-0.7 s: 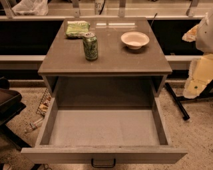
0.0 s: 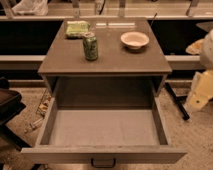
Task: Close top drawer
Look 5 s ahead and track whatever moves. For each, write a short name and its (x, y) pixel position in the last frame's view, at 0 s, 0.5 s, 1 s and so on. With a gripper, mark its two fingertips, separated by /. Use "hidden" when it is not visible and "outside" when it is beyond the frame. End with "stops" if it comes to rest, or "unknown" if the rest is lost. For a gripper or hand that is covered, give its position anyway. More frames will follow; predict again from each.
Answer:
gray drawer with black handle: (104, 124) (104, 124) (104, 124) (104, 124) (104, 124) (104, 123) (104, 123) (105, 121) (105, 112) (104, 106) (104, 105)
robot gripper with yellowish fingers: (187, 51)/(190, 110) (186, 88)/(187, 126) (186, 126)/(183, 142) (180, 140)/(178, 151) (173, 155)/(173, 161) (165, 163)/(165, 167) (153, 160)/(153, 163) (143, 155)/(143, 159) (134, 140)/(133, 144) (127, 128)/(126, 131) (127, 125)/(126, 129)

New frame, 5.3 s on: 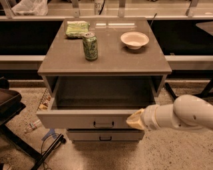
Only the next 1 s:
gray drawer with black handle: (104, 101) (104, 95) (104, 90)
robot gripper with yellowish fingers: (127, 119)/(127, 122) (128, 113)/(127, 117) (127, 101)/(126, 104)

